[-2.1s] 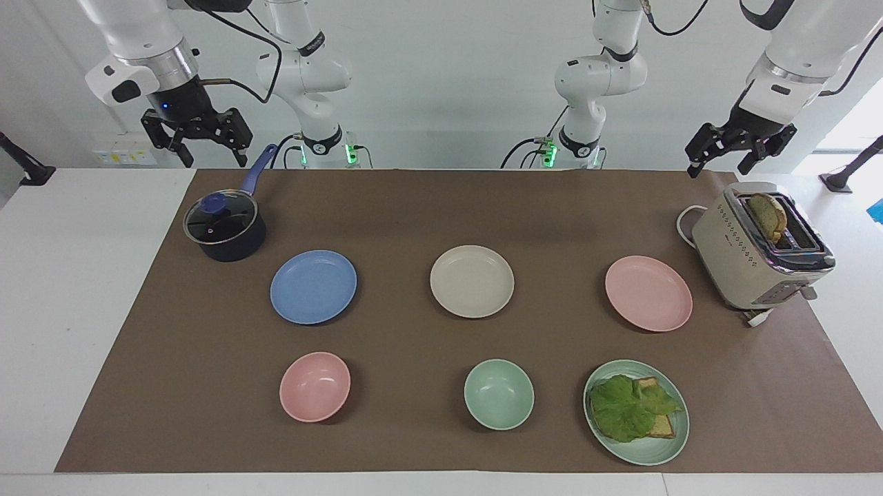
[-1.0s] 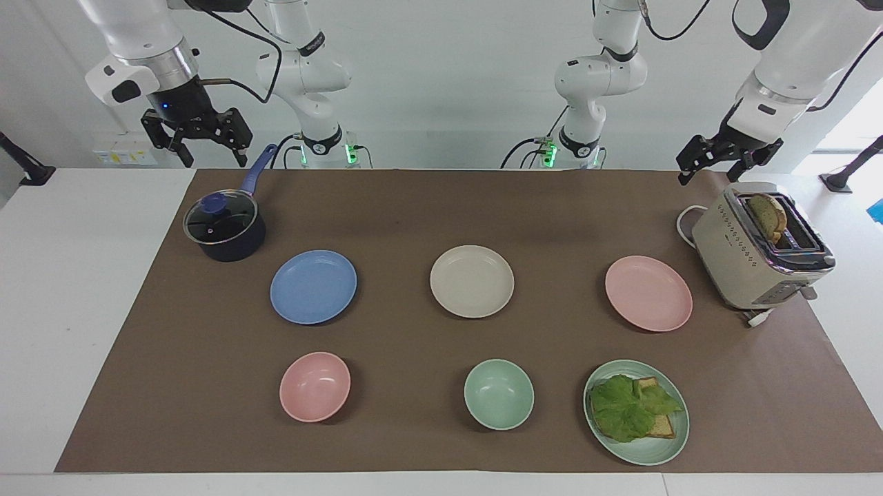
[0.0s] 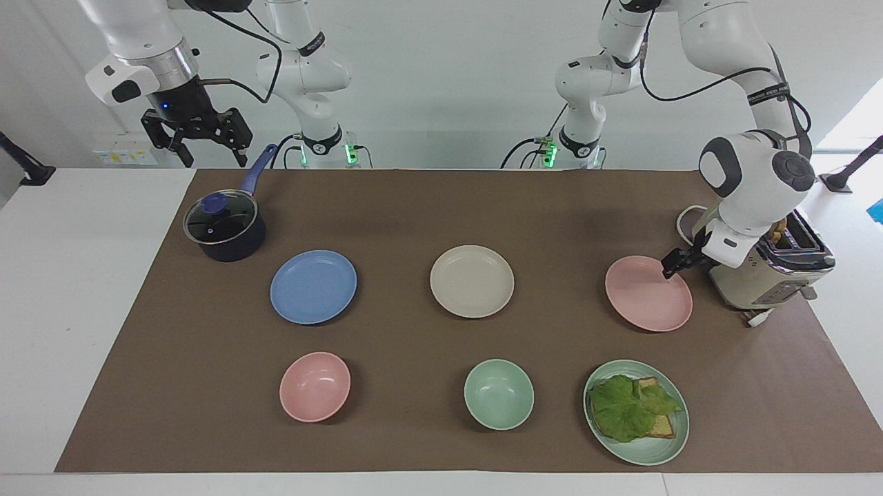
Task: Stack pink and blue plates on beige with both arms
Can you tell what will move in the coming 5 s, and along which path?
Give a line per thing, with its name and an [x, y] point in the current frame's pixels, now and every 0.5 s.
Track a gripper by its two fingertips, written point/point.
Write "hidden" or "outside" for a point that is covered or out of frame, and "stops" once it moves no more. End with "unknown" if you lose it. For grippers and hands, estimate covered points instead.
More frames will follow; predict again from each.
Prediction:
pink plate: [648, 293] [648, 293] [648, 293] [648, 293] [636, 283] [613, 269] [542, 265] [497, 266] [474, 273] [470, 279] [472, 281]
robot's left gripper: [669, 275]/[704, 269] [672, 279]/[705, 273] [661, 284]/[693, 277] [671, 284]/[678, 283] [672, 267]/[674, 267] [645, 253]/[647, 253] [577, 255]/[579, 255] [519, 256]/[521, 256] [507, 264]/[508, 264] [505, 268]/[507, 267] [499, 269]/[523, 265]

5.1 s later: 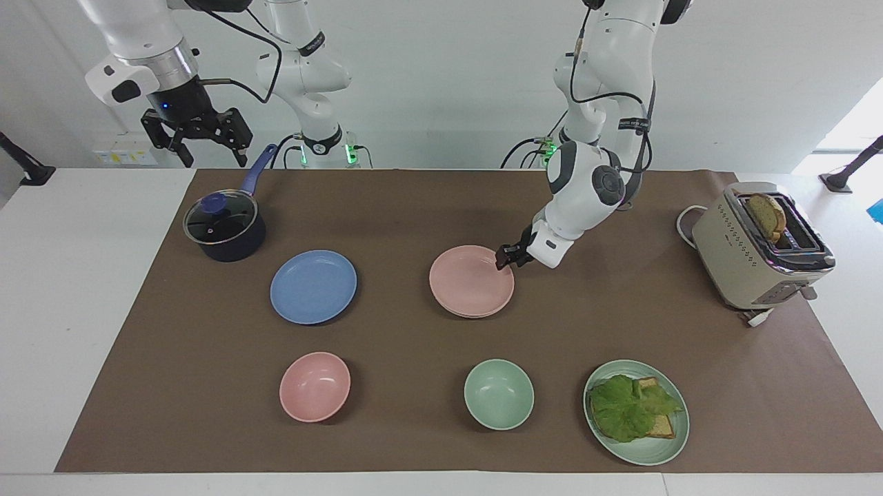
robot's left gripper: [499, 268]/[527, 263] [578, 275]/[613, 268] [672, 251]/[713, 247] [679, 216]/[725, 213] [691, 185]/[739, 181] [692, 186]/[740, 182] [692, 186]/[740, 182] [692, 186]/[740, 182] [688, 186]/[736, 183] [668, 186]/[717, 184] [672, 186]/[721, 184]
robot's right gripper: [192, 163]/[242, 163] [192, 163]/[242, 163] [192, 163]/[242, 163] [192, 163]/[242, 163] [192, 163]/[242, 163] [192, 163]/[242, 163] [191, 163]/[241, 163] [197, 171]/[247, 171] [223, 221]/[269, 220] [244, 271]/[286, 265] [254, 280]/[293, 276]

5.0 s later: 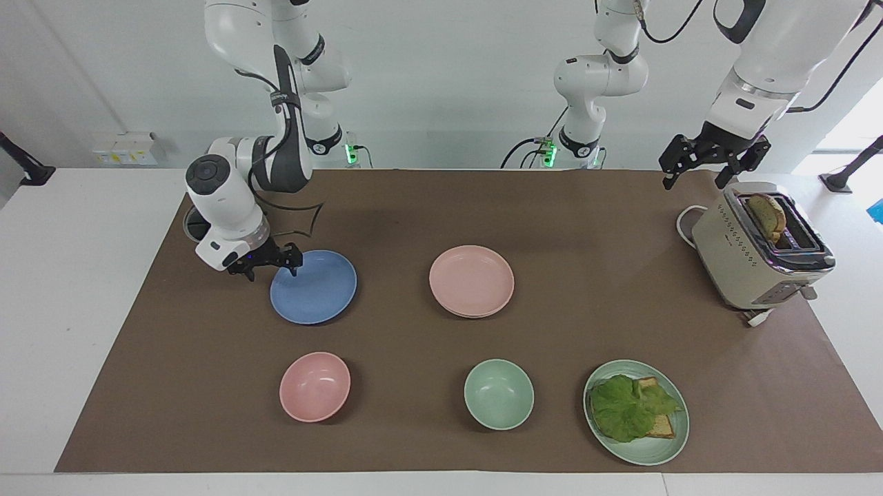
blue plate: [313, 287] [313, 287] [313, 287] [334, 273] [380, 262] [427, 266] [468, 273] stops
robot's right gripper: [254, 280]/[293, 275] [260, 288]/[289, 285] [273, 287]/[279, 287] [281, 273]/[284, 273] [357, 260]/[359, 259] [420, 269]/[422, 269] [428, 273]/[430, 273] [428, 275]/[430, 274] [427, 277]/[432, 276] [388, 283]/[424, 277] [331, 280]/[373, 276]

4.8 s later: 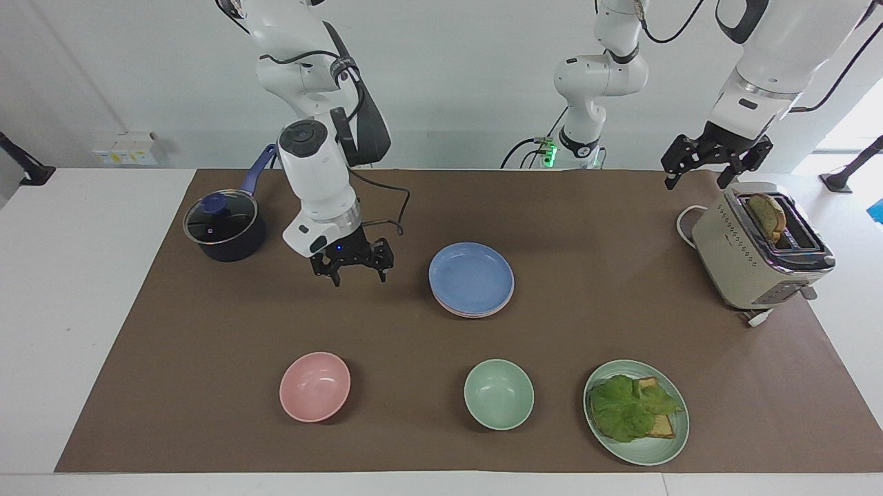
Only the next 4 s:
robot's right gripper: [343, 284]/[385, 279] [302, 248]/[349, 249] [247, 203]/[296, 209] [196, 165]/[244, 174] [183, 159]/[233, 164] [186, 161]/[235, 165] stops

